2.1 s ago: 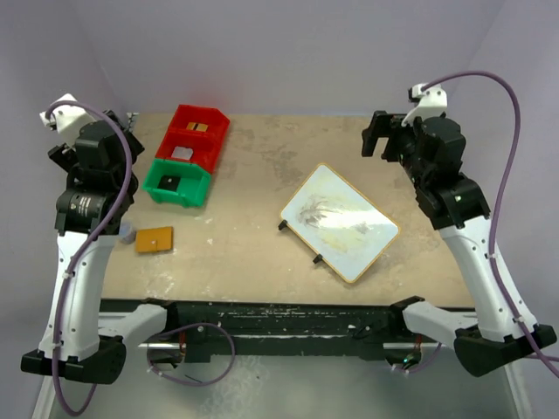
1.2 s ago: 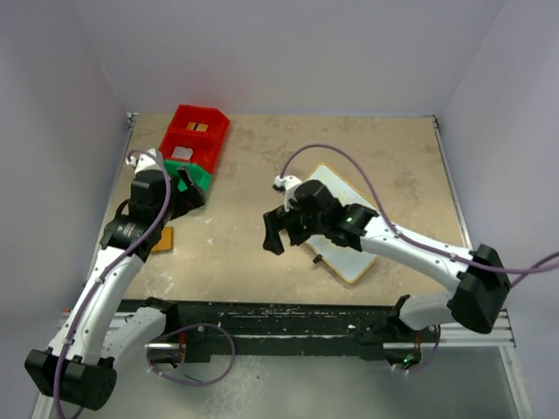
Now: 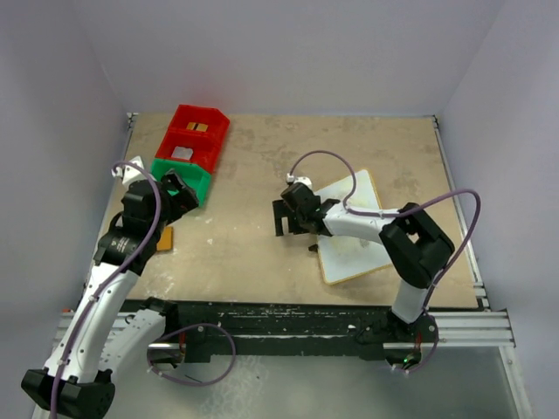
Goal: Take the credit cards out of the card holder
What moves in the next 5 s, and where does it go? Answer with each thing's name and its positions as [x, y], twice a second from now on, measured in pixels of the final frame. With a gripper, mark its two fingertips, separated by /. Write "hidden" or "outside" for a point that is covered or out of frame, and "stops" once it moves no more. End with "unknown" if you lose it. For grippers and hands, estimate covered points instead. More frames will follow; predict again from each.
yellow-framed whiteboard: [351, 227] [359, 236] [368, 246] [373, 245] [401, 241] [419, 237] [419, 237] [422, 238] [441, 243] stops
left gripper: [195, 205]/[173, 173] [196, 206]/[174, 173] [197, 206]/[176, 173] [198, 206]/[177, 173] [199, 207]/[178, 174] [201, 207]/[180, 174] [204, 208]/[183, 175] stops
right gripper: [279, 235]/[295, 233] [278, 237]/[295, 234] [277, 239]/[294, 235] [294, 253]/[311, 251] [326, 248]/[345, 251] [343, 238]/[360, 244] [340, 227]/[358, 233] [342, 225]/[358, 227] [363, 227]/[379, 230] [350, 222]/[368, 227] [358, 242]/[386, 262]

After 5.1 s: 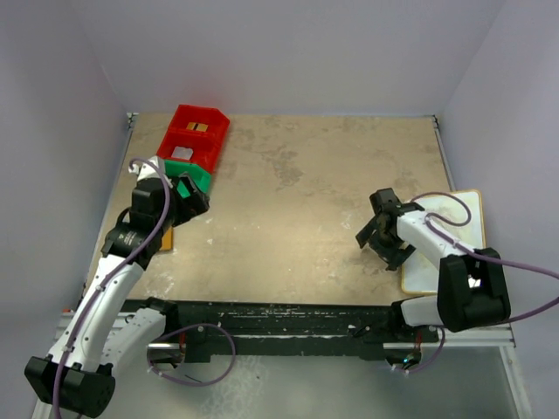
joined red and green bins: [188, 155] [188, 155] [188, 155] [188, 155] [190, 155] [193, 154] [200, 154] [217, 157] [246, 168] [274, 180] [277, 182]
left gripper: [207, 207]/[186, 175] [207, 192]/[190, 164] [208, 174]/[194, 151] [208, 156]/[199, 138] [205, 157]/[198, 142] [202, 161]/[197, 150] [203, 163]/[198, 154] [213, 168]/[208, 159] [238, 180]/[233, 170] [263, 194]/[260, 184] [243, 189]/[236, 176]
right gripper: [360, 245]/[390, 268] [359, 241]/[386, 261] [354, 233]/[380, 251] [348, 225]/[374, 240] stops

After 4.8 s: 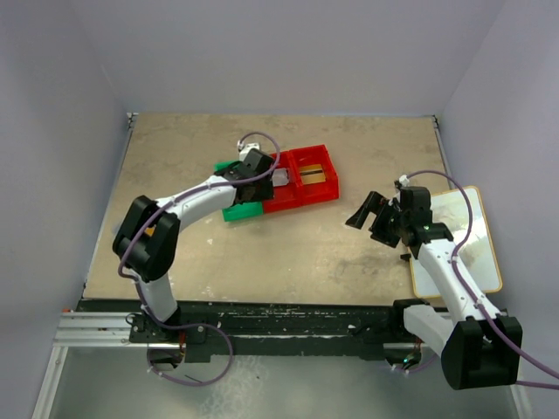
orange card holder: [155, 239] [155, 239] [155, 239] [166, 242] [200, 251] [258, 263] [306, 263] [306, 263] [306, 263] [308, 262] [301, 262]
left gripper: [266, 197]/[264, 187] [207, 176]/[193, 160] [173, 207]/[144, 231] [184, 224]/[161, 240] [217, 241]/[197, 249] [272, 257]/[252, 260] [313, 258]/[295, 259] [309, 264]/[297, 271] [317, 266]/[305, 276] [320, 263]/[308, 272] [312, 269]/[302, 276]
right gripper: [347, 224]/[372, 238] [344, 224]/[369, 238] [342, 221]/[368, 233] [342, 221]/[368, 233] [342, 222]/[367, 234] [341, 225]/[366, 238] [339, 233]/[361, 244] [329, 244]/[345, 252] [332, 249]/[342, 259] [324, 246]/[333, 255] [321, 246]/[330, 255]

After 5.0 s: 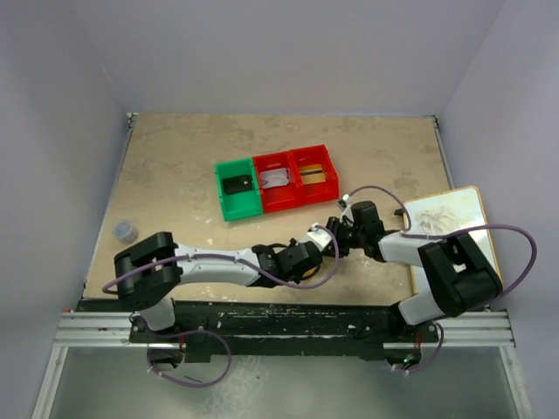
orange card holder: [300, 262] [300, 262] [300, 262] [300, 263] [300, 263] [302, 263] [300, 264] [295, 267] [292, 268] stops
left gripper: [312, 270]/[301, 277] [292, 268]/[281, 257] [272, 266]/[260, 237] [302, 263]/[283, 225] [304, 257]/[276, 271] [301, 266]/[282, 280] [296, 266]/[280, 279] [289, 269]/[278, 278] [284, 269]/[279, 274] stops
right gripper: [321, 246]/[330, 255] [318, 247]/[333, 255] [315, 247]/[336, 255] [319, 252]/[339, 259] [325, 246]/[345, 254] [325, 253]/[344, 260] [323, 254]/[342, 261] [320, 254]/[340, 261] [317, 255]/[335, 263] [304, 261]/[323, 265] [303, 256]/[321, 261]

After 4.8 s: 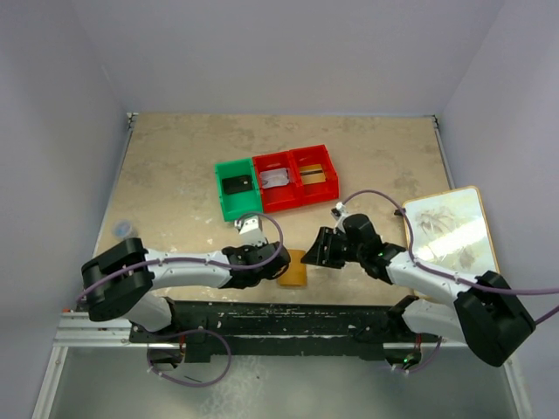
orange card holder: [293, 268] [284, 267] [273, 265] [262, 264] [259, 264] [257, 264] [256, 264] [256, 264] [255, 264] [261, 262] [277, 259]
left gripper: [286, 268]/[281, 272] [278, 262]/[274, 267] [262, 261]/[258, 265] [253, 266]/[248, 269] [250, 268]/[245, 271] [249, 269]/[244, 272] [248, 270]/[243, 272] [249, 270]/[244, 272] [248, 271]/[243, 273] [255, 269]/[250, 272] [266, 265]/[261, 269]
right gripper: [301, 261]/[320, 264] [306, 247]/[324, 255] [294, 250]/[313, 256] [271, 259]/[289, 263] [266, 259]/[284, 264] [264, 261]/[281, 266] [262, 262]/[279, 266] [261, 262]/[277, 266] [257, 263]/[273, 266] [262, 261]/[275, 269] [272, 257]/[281, 268]

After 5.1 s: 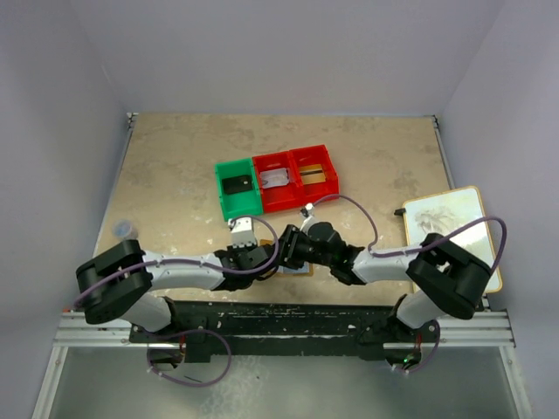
right gripper: [277, 255]/[285, 266] [273, 251]/[281, 261] [264, 253]/[279, 258] [268, 252]/[281, 258] [273, 252]/[283, 258] [285, 252]/[296, 259] [298, 253]/[313, 259] [299, 253]/[315, 259] [295, 252]/[311, 259] [282, 250]/[299, 256] [267, 246]/[285, 252]

